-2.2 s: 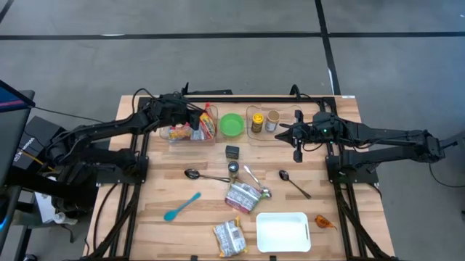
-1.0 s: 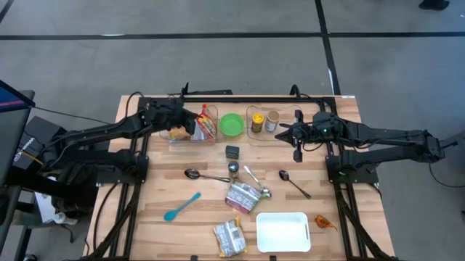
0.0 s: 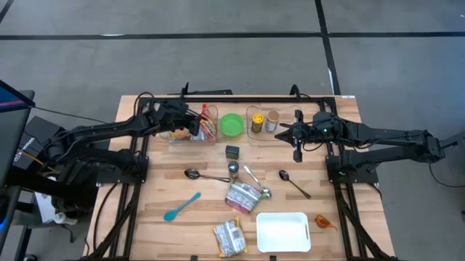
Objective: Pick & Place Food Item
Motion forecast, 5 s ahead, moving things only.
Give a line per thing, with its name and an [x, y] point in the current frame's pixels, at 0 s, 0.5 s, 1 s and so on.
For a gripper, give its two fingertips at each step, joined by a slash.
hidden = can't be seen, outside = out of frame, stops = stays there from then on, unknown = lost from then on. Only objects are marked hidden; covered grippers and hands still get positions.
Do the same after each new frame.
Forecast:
robot's left gripper: [196, 117]/[200, 119] [198, 119]/[202, 122] [201, 119]/[201, 119] [203, 120]/[203, 120] [200, 121]/[200, 121] [189, 118]/[189, 118] [191, 120]/[191, 120] [196, 116]/[196, 116] [198, 119]/[199, 119] [195, 118]/[198, 120] [191, 113]/[196, 116]

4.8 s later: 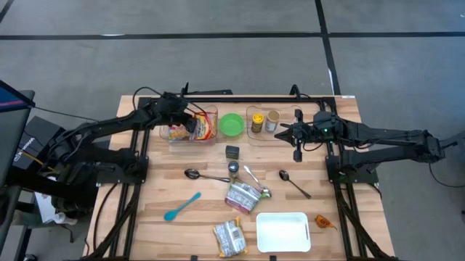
robot's left gripper: [193, 116]/[197, 119] [195, 108]/[198, 110] [205, 118]/[205, 118] [204, 115]/[204, 115] [204, 116]/[204, 116] [205, 113]/[205, 113] [213, 141]/[213, 141] [210, 189]/[210, 189] [196, 208]/[196, 208] [180, 202]/[180, 202] [181, 202]/[181, 202]

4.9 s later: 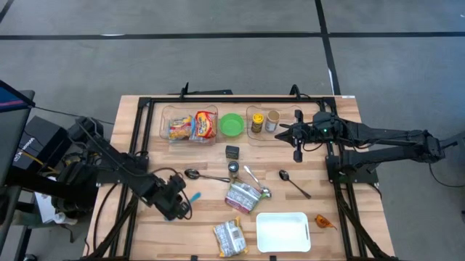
robot's left gripper: [181, 202]/[181, 202] [182, 207]/[182, 207] stops

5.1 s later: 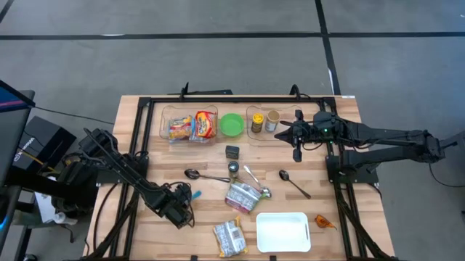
blue plastic spoon: [182, 207] [182, 207] [182, 207] [182, 207] [182, 207] [182, 207] [182, 207] [183, 206] [188, 200] [196, 189] [201, 180]
robot's left gripper: [181, 205]/[183, 208] [181, 208]/[183, 209] [183, 207]/[183, 207] [182, 207]/[184, 209] [181, 205]/[186, 210] [182, 206]/[184, 209] [183, 207]/[184, 208] [183, 207]/[184, 208] [188, 202]/[189, 203] [198, 189]/[199, 190] [203, 180]/[203, 181]

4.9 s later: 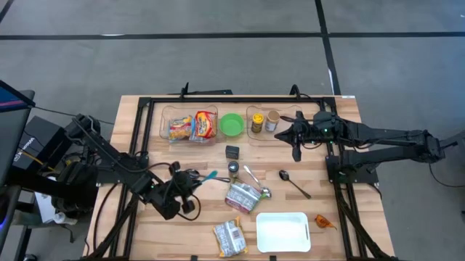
blue plastic spoon: [199, 183] [210, 163] [221, 135] [235, 136] [239, 136] [242, 136] [243, 136] [243, 136] [243, 136] [244, 135] [247, 135]
robot's left gripper: [201, 182]/[201, 184] [216, 160]/[216, 161] [221, 130]/[222, 131] [238, 133]/[238, 133] [244, 134]/[244, 135] stops
robot's right gripper: [274, 136]/[274, 136] [274, 136]/[274, 136] [275, 127]/[275, 127] [276, 120]/[276, 120] [267, 123]/[267, 123] [268, 124]/[268, 123] [264, 127]/[267, 122] [260, 130]/[263, 124] [256, 129]/[259, 125] stops

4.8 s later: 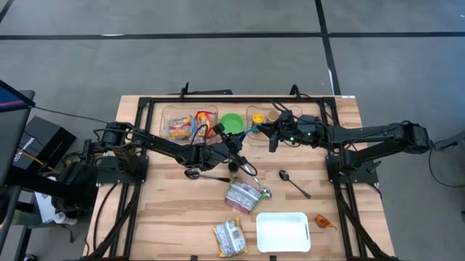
blue plastic spoon: [244, 135] [252, 135] [260, 136] [267, 136] [276, 166] [279, 189] [278, 208] [276, 221] [275, 225] [274, 225] [277, 229]
robot's left gripper: [244, 132]/[245, 133] [245, 133]/[248, 138] stops
robot's right gripper: [257, 127]/[257, 126] [257, 127]/[257, 127] [261, 126]/[262, 126] [279, 128]/[279, 127] [290, 152]/[290, 152] [293, 176]/[293, 176] [293, 196]/[293, 195] [292, 208]/[292, 207] [289, 211]/[290, 211] [288, 214]/[288, 213] [289, 217]/[289, 216]

